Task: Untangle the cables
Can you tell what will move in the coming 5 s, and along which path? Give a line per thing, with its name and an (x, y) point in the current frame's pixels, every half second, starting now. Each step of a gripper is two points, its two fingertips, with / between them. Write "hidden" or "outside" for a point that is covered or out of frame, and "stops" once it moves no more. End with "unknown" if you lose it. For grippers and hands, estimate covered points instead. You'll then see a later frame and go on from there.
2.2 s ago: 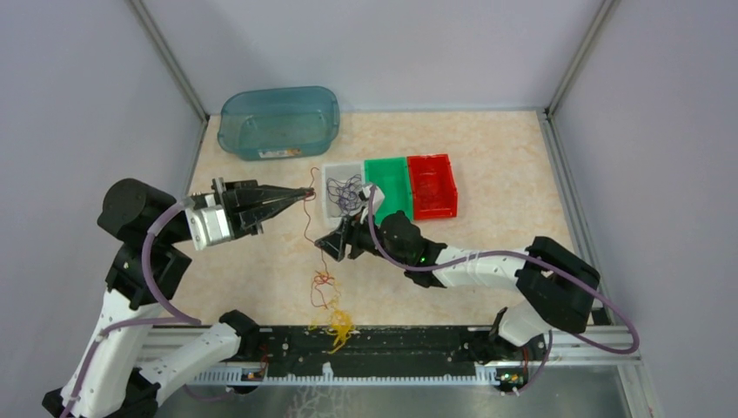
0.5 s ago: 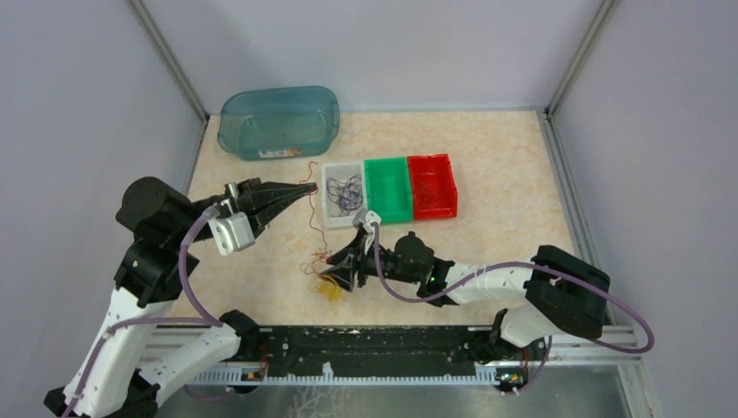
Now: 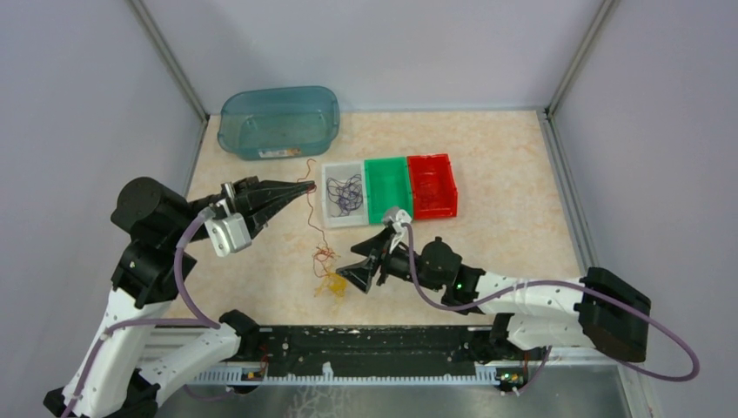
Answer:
red cable: (317, 226) (321, 224) (315, 225) (316, 223) (313, 211) (293, 169) (262, 132) (244, 149) (251, 153) (263, 145) (256, 111)
yellow cable: (333, 283) (342, 277) (327, 279) (338, 283) (343, 289) (349, 296) (349, 299) (331, 305) (316, 308) (316, 308) (326, 287)
robot's left gripper: (315, 183)/(315, 183) (315, 183)/(315, 183) (314, 183)/(314, 183) (312, 182)/(312, 182) (302, 169)/(302, 169) (263, 105)/(263, 105) (211, 39)/(211, 39) (161, 25)/(161, 25) (185, 11)/(185, 11) (209, 9)/(209, 9) outside
robot's right gripper: (336, 269)/(350, 249) (327, 253)/(337, 237) (322, 249)/(330, 237) (318, 248)/(321, 243) (332, 245)/(332, 245) (349, 253)/(349, 253) (354, 259)/(356, 257) (351, 266)/(360, 260) (337, 270)/(351, 251) (306, 291)/(310, 272) (336, 259)/(336, 258)

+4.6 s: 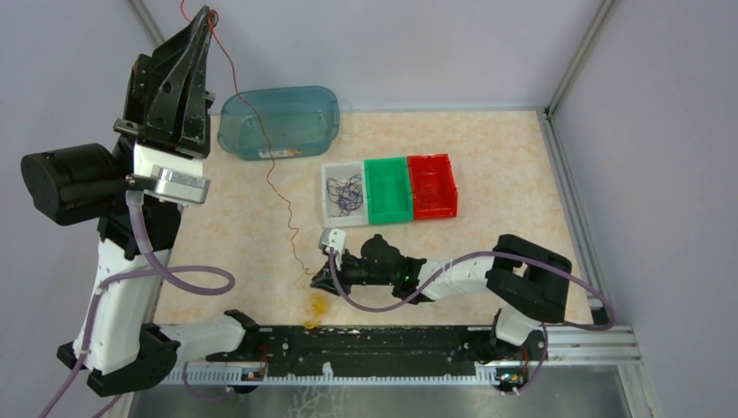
red cable: (263, 143) (254, 99) (296, 120) (326, 144) (334, 191) (334, 197) (337, 191) (352, 194) (369, 186) (400, 167) (432, 149)
yellow cable: (316, 307) (330, 279) (335, 275) (340, 274) stops
robot's left gripper: (209, 10)/(209, 10) outside (242, 3)/(242, 3) (319, 82)/(319, 82) (330, 108)/(330, 108) (331, 115)/(331, 115) (333, 116)/(333, 116) (335, 117)/(335, 117) (341, 157)/(341, 157) (366, 187)/(370, 226) (341, 167)/(348, 212)
robot's right gripper: (310, 284)/(311, 280) (354, 261)/(354, 261) (351, 256)/(375, 235) (361, 219)/(389, 188) (337, 225)/(357, 190) (355, 209)/(378, 180) (352, 218)/(368, 187) (340, 226)/(342, 213) (374, 161)/(374, 160) (403, 132)/(403, 132) (450, 127)/(450, 127)

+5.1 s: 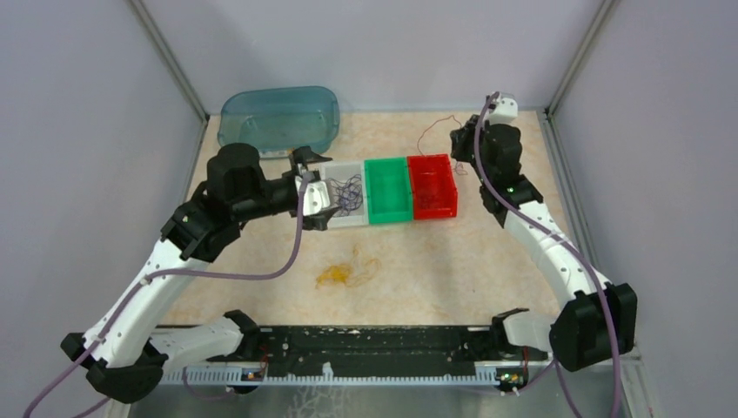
red cable: (442, 143) (433, 156) (430, 172) (431, 181) (432, 182) (433, 180) (434, 179) (434, 179) (432, 180) stops
robot's left gripper: (331, 161)/(341, 204) (310, 146)/(325, 187) (307, 144)/(323, 185) stops
robot's right gripper: (453, 132)/(453, 132) (446, 141)/(446, 141) (437, 168)/(437, 168) (428, 186)/(428, 186) (419, 170)/(430, 171) (430, 163)/(445, 165) (456, 168)/(468, 173) (458, 179)/(463, 181) (452, 174)/(453, 174) (432, 176)/(433, 176) (428, 190)/(438, 188)

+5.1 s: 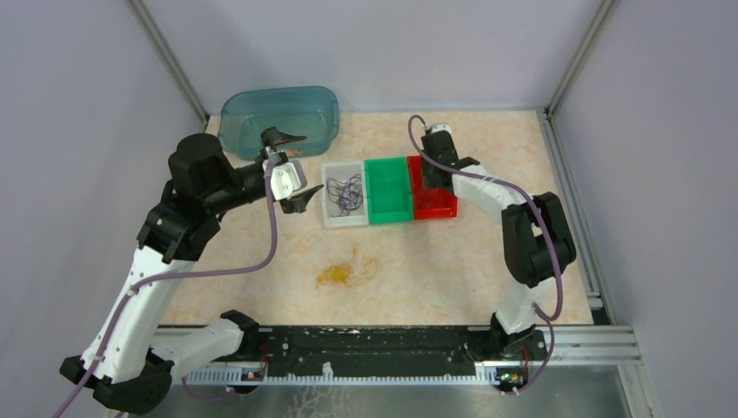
yellow cable: (341, 274) (341, 274) (341, 274) (341, 274) (341, 274) (341, 274) (341, 274) (341, 274) (336, 272) (334, 267) (326, 267)
robot's left gripper: (306, 139)/(322, 183) (305, 140)/(321, 184) (305, 140)/(321, 184) (307, 147)/(322, 191) (310, 162)/(321, 202) (316, 212)/(321, 246) (317, 208)/(323, 242) (317, 209)/(321, 244) (316, 213)/(318, 251) (320, 218)/(321, 249) (322, 230)/(323, 243)
robot's right gripper: (429, 181)/(440, 180) (414, 153)/(426, 151) (417, 165)/(418, 165) (431, 185)/(431, 185) (433, 167)/(448, 165) (417, 164)/(449, 165) (365, 250)/(385, 239) (350, 258)/(359, 252) (339, 248)/(339, 248) (324, 249)/(324, 248) (317, 247)/(317, 246)

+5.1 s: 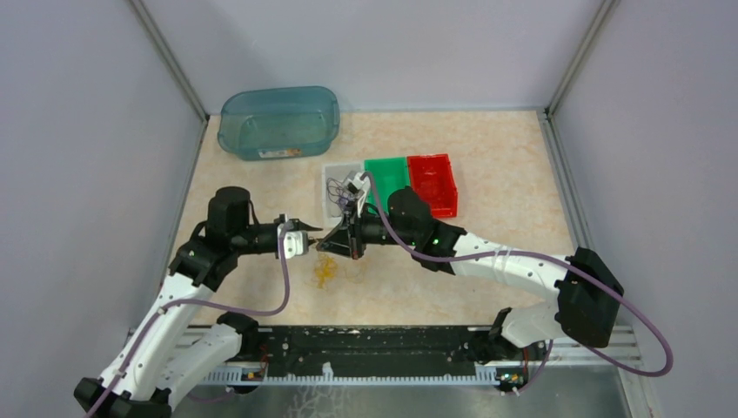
yellow cable: (325, 267) (318, 250) (319, 259) (314, 253) (307, 238) (308, 229) (307, 226) (320, 228) (317, 208) (314, 189) (280, 116)
robot's left gripper: (322, 230)/(323, 237) (321, 221)/(321, 221) (323, 222)/(323, 222) (323, 220)/(323, 220) (320, 198)/(320, 198) (314, 178)/(314, 178) (297, 151)/(297, 151) (305, 180)/(305, 180) (300, 177)/(300, 177) (272, 119)/(272, 119) (204, 27)/(204, 27)
robot's right gripper: (316, 246)/(316, 246) (330, 236)/(335, 228) (327, 239)/(335, 225) (301, 244)/(315, 228) (305, 245)/(323, 233) (323, 254)/(336, 248) (347, 269)/(356, 265) (341, 231)/(359, 218) (358, 254)/(374, 242) (377, 269)/(397, 260) (389, 277)/(410, 269)

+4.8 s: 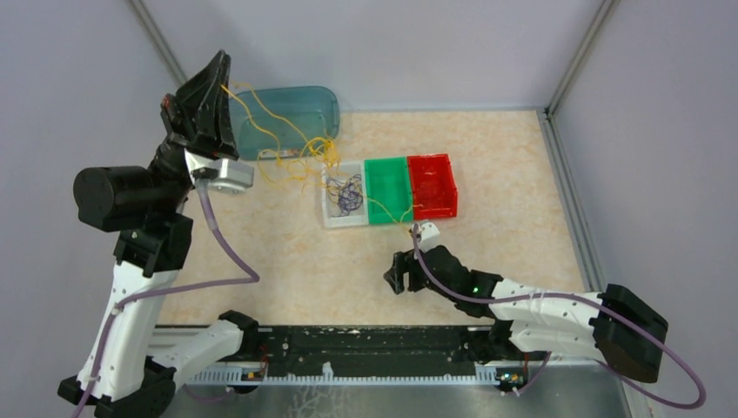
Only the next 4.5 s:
yellow cable: (296, 146) (245, 51) (278, 130) (302, 224) (352, 291) (362, 318) stops
robot's left gripper: (225, 53)/(225, 53) outside (284, 84)/(284, 84) (328, 205)/(328, 205) (331, 227)/(327, 266) (330, 207)/(329, 246) (339, 208)/(338, 230) (337, 205)/(338, 218) (339, 212)/(340, 224) (336, 203)/(339, 219)
robot's right gripper: (385, 274)/(406, 266) (401, 279)/(422, 274) (399, 282)/(420, 274) (350, 269)/(365, 251) (346, 286)/(354, 266) (345, 286)/(351, 265) (339, 280)/(346, 259) (336, 273)/(344, 253) (328, 259)/(339, 239) (326, 257)/(336, 238)

